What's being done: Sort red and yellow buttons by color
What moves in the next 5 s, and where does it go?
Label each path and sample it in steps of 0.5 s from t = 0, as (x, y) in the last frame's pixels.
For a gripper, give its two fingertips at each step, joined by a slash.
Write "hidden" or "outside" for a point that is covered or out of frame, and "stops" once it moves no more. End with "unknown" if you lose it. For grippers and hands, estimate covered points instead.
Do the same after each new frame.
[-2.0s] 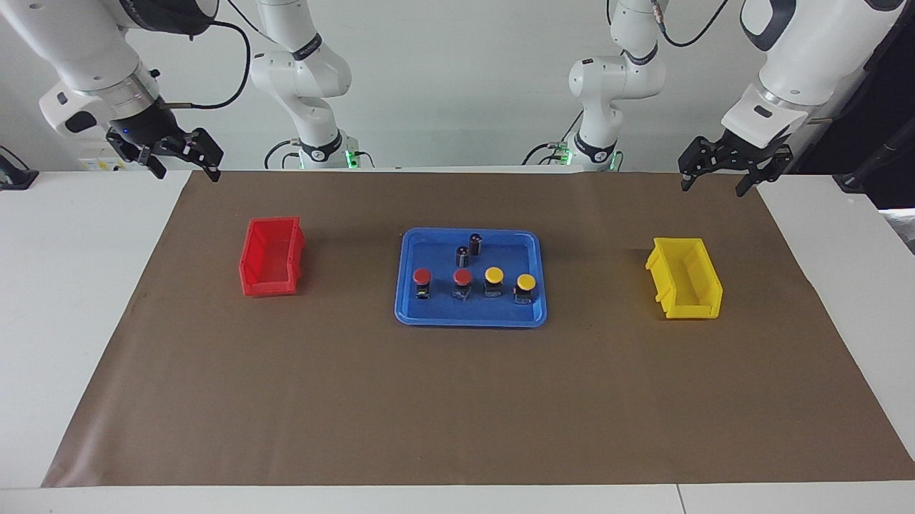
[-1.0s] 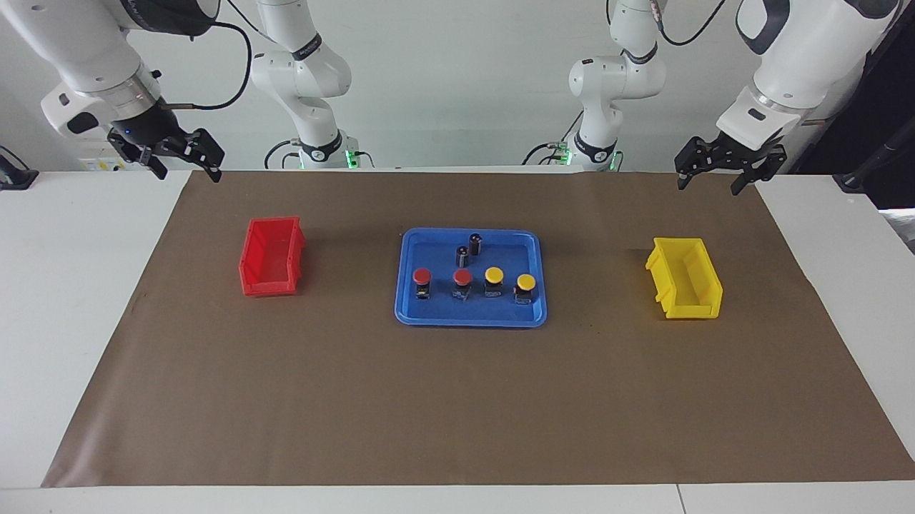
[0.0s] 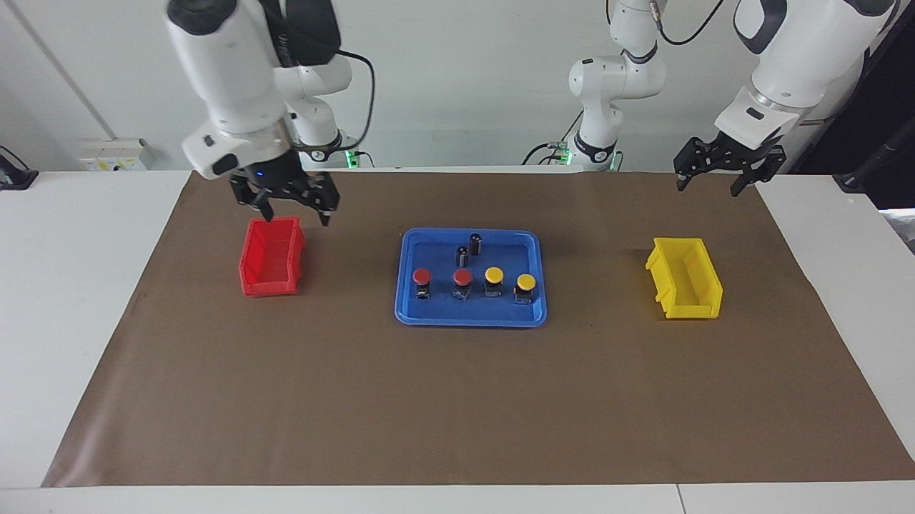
red push button: (422, 283) (422, 283) (422, 283) (422, 283) (422, 283) (422, 283) (419, 282) (372, 271) (286, 241) (262, 229) (266, 237)
robot's left gripper: (684, 187)/(734, 191) (683, 187)/(734, 191) (691, 189)/(740, 190) (693, 189)/(742, 189) (692, 189)/(741, 189) (692, 189)/(740, 189) (683, 195)/(733, 196) (578, 223)/(624, 224) (515, 266)/(555, 267) (516, 274)/(550, 274) (516, 277)/(548, 278)
robot's right gripper: (272, 219)/(323, 222) (388, 278)/(432, 282) (396, 278)/(434, 280) (401, 279)/(437, 280) (403, 281)/(435, 282) (408, 284)/(432, 285) (412, 285)/(429, 286) (373, 271)/(392, 271) (274, 240)/(294, 239) (251, 228)/(269, 228) (257, 239)/(275, 239)

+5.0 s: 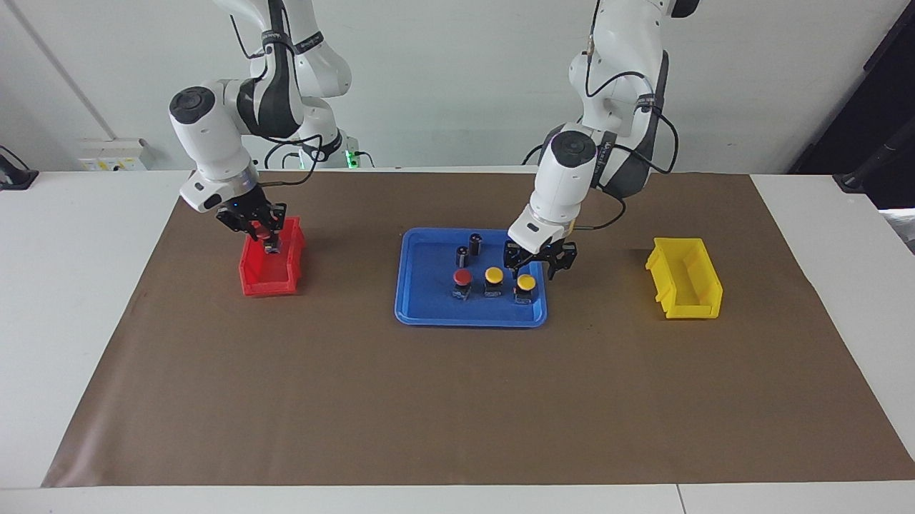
yellow push button: (525, 288) (525, 288) (525, 288) (525, 288) (552, 255) (648, 244) (704, 251) (699, 262) (687, 265) stops
robot's left gripper: (516, 277)/(548, 278) (514, 281)/(542, 281) (514, 281)/(540, 282) (518, 285)/(534, 285) (538, 254)/(556, 253) (654, 225)/(674, 225) (709, 242)/(728, 243) (700, 257)/(718, 258) (681, 258)/(697, 259) (678, 258)/(694, 259) (675, 254)/(705, 256)
robot's right gripper: (258, 240)/(275, 239) (267, 246)/(283, 245) (268, 245)/(285, 244) (266, 245)/(283, 244) (258, 244)/(281, 242) (261, 229)/(294, 227) (389, 265)/(425, 266) (447, 296)/(479, 299) (447, 289)/(477, 291) stops

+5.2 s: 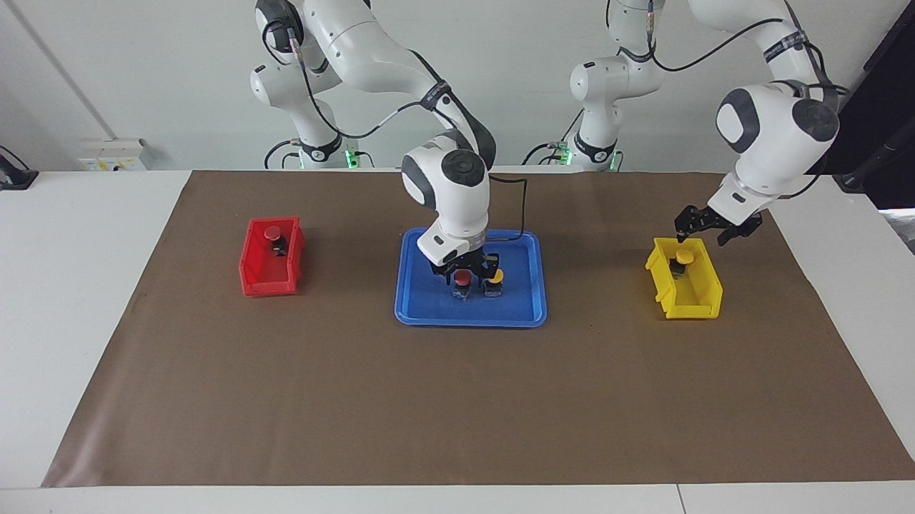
red push button: (462, 284) (462, 284) (387, 268) (287, 248) (264, 251) (266, 258) (268, 260) stops
yellow push button: (493, 281) (493, 281) (493, 281) (493, 281) (493, 281) (493, 281) (493, 281) (493, 281) (493, 281) (501, 281) (542, 272)
robot's left gripper: (681, 243)/(719, 245) (707, 184)/(755, 187) (701, 197)/(754, 203) (688, 203)/(739, 209) (554, 250)/(600, 249) (483, 270)/(521, 267) (476, 277)/(510, 274) (477, 280)/(508, 276) (481, 279)/(507, 276) (487, 279)/(503, 277) (526, 268)/(544, 266)
robot's right gripper: (449, 283)/(478, 285) (454, 284)/(471, 285) (406, 278)/(424, 279) (270, 236)/(289, 236) (258, 252)/(275, 251) (255, 256)/(272, 255) (260, 261)/(277, 259) (265, 263)/(281, 261) (253, 262)/(282, 258) (228, 247)/(268, 242) (180, 192)/(232, 189)

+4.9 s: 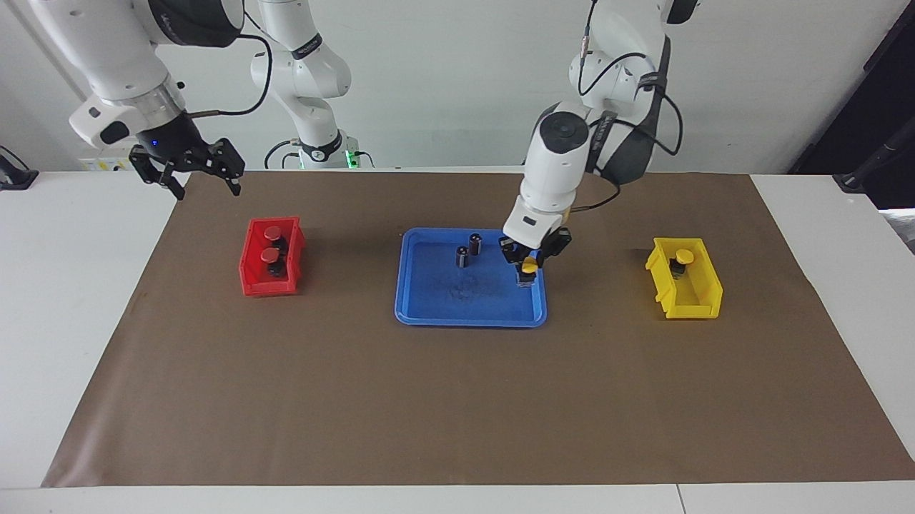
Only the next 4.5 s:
yellow push button: (528, 271) (656, 280) (701, 283) (707, 290) (696, 291) stops
robot's left gripper: (514, 270)/(531, 267) (657, 272)/(676, 271) (722, 276)/(741, 274) (705, 283)/(722, 281) (695, 286)/(712, 284) (686, 291)/(711, 288) (697, 277)/(739, 275) (710, 227)/(760, 230) (701, 211)/(753, 216) (685, 210)/(737, 217)
robot's right gripper: (185, 201)/(237, 197) (157, 180)/(212, 180) (153, 176)/(208, 177) (158, 179)/(212, 179) stops

